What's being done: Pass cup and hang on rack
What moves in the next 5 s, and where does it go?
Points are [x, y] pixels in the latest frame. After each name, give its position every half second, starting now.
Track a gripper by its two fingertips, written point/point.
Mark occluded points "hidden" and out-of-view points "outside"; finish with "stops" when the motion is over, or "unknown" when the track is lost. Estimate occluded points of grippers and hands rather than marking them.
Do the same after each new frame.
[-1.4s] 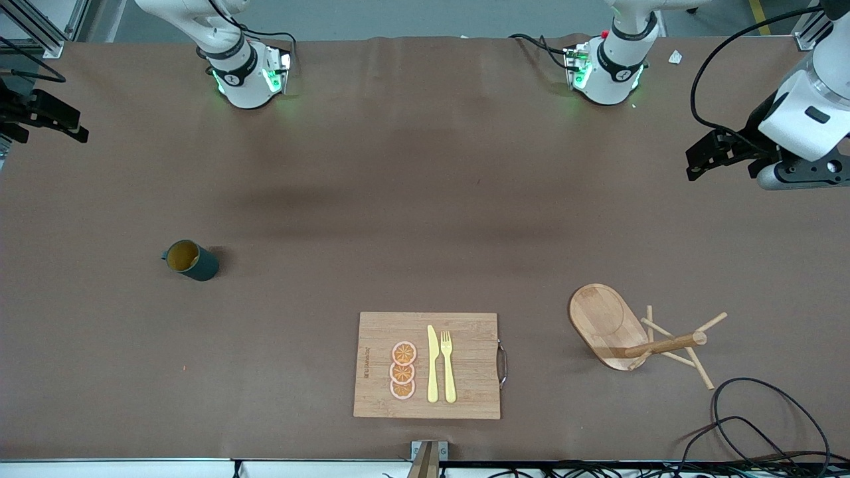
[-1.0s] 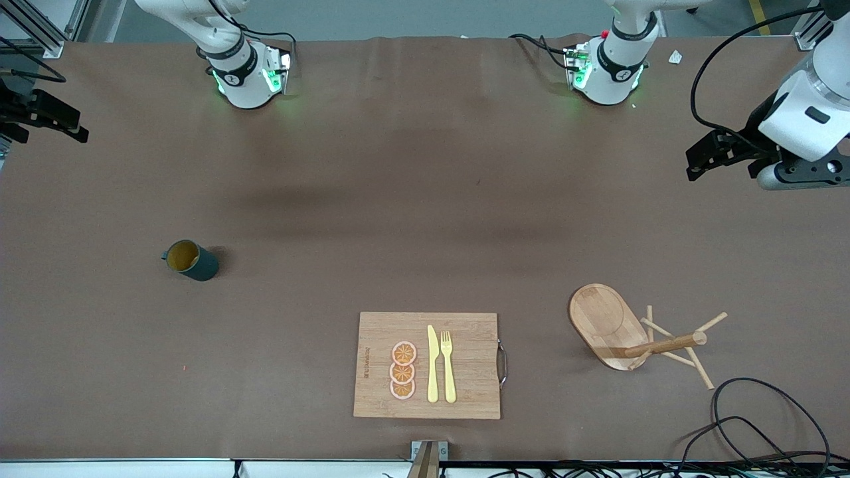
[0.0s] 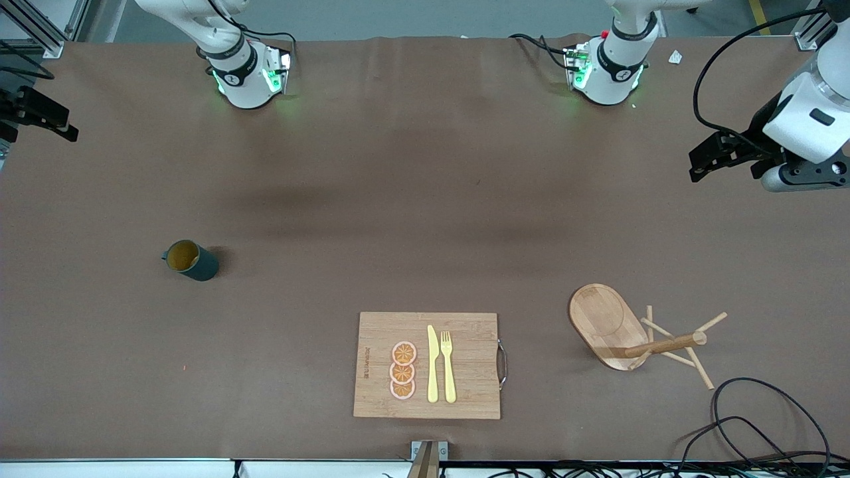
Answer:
dark teal cup: [191, 260] [191, 260] [191, 260] [191, 260] [191, 260] [193, 260] [244, 245] [295, 230] [346, 215] [387, 212] [426, 210]
robot's right gripper: [18, 137]/[74, 137] [55, 182]/[105, 182] [93, 243]/[137, 234] [134, 273]/[168, 253] [151, 271]/[182, 250] [172, 267]/[186, 256] [182, 260]/[183, 259] [242, 240]/[243, 239] [328, 215]/[329, 215] [396, 205]/[397, 205] [412, 208]/[414, 208]

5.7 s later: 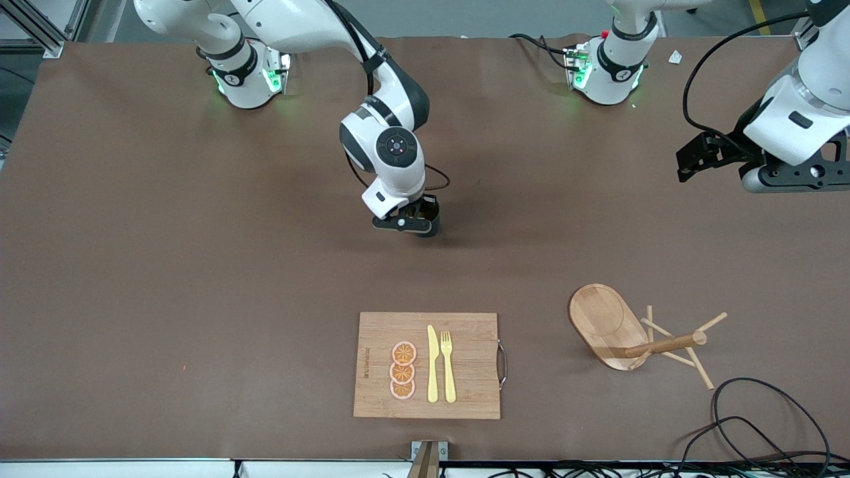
robot's left gripper: [682, 178]/[738, 176] [651, 173]/[714, 172] [601, 172]/[659, 165] [507, 167]/[553, 150] [427, 171]/[461, 148] [403, 182]/[431, 158] [390, 194]/[415, 170] [393, 201]/[414, 178] [394, 210]/[414, 189] stops
robot's right gripper: [406, 212]/[413, 212] [392, 212]/[424, 215] [337, 217]/[377, 216] [202, 233]/[246, 230] [107, 228]/[152, 227] [65, 224]/[114, 223] [62, 226]/[113, 224] [68, 216]/[118, 214] [68, 202]/[119, 201] [49, 162]/[104, 161] [26, 141]/[84, 139]

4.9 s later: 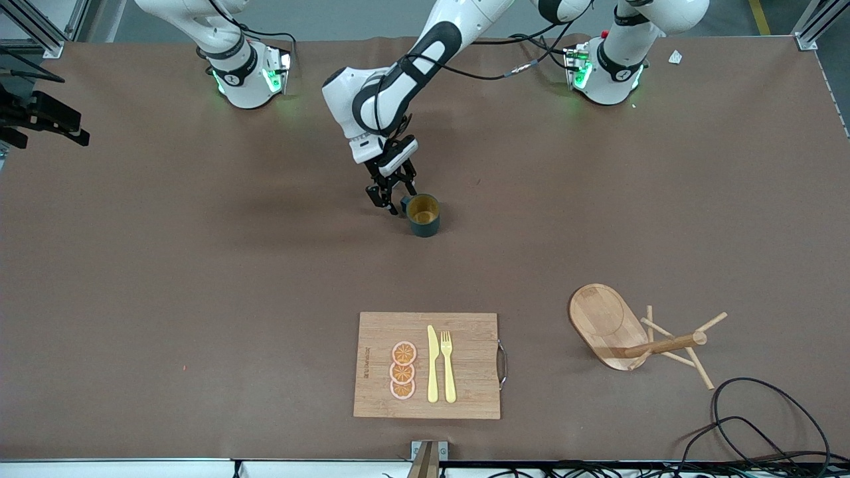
dark teal cup: [422, 215] [422, 215] [422, 215] [424, 213] [425, 211] [436, 214] [449, 216] [485, 226] [537, 244] [597, 259] [612, 270]
robot's left gripper: [395, 213]/[413, 194] [395, 215]/[413, 199] [399, 215]/[414, 201] [402, 214]/[414, 203] [405, 212]/[410, 207] [401, 210]/[406, 205] [405, 211]/[410, 204] [452, 217]/[456, 209] [509, 236]/[512, 226] [583, 252]/[583, 241] [602, 250]/[603, 242]

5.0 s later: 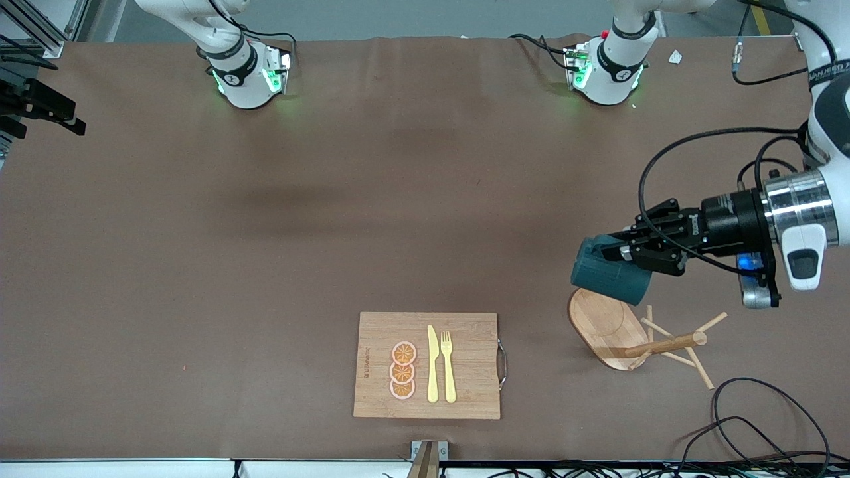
dark teal cup: [612, 271] [632, 310] [632, 314] [633, 316] [643, 319] [644, 323] [647, 328] [647, 331] [646, 331] [645, 331] [644, 323]
robot's left gripper: [603, 254]/[604, 245] [638, 298]/[636, 289] [635, 302]/[633, 292] [642, 310]/[640, 301] [653, 313]/[650, 303] [654, 318]/[651, 308] [657, 325]/[654, 315] [656, 326]/[653, 316] [653, 325]/[651, 316] [652, 325]/[649, 316] [659, 335]/[650, 307]

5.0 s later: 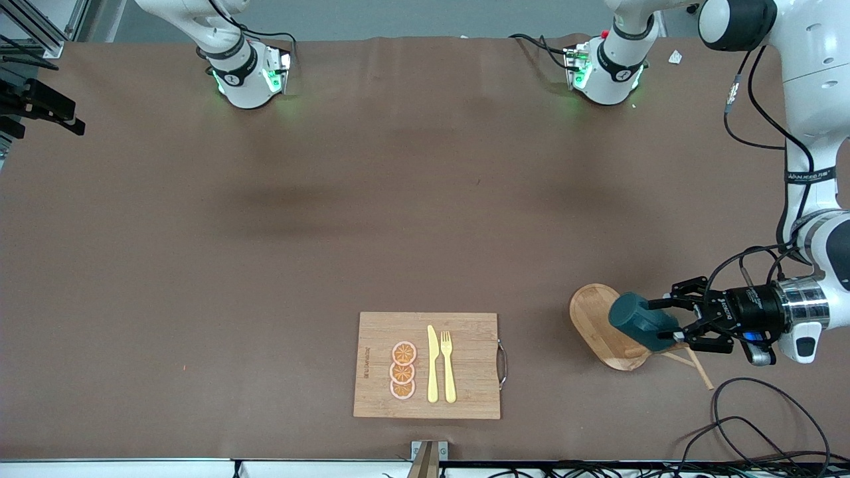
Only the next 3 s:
robot's left gripper: [658, 334]/[650, 308] [677, 337]/[664, 296] [670, 292]/[674, 258] [666, 257]/[702, 244] [718, 222]/[777, 223] [710, 160]/[770, 162] [709, 153]/[768, 154]

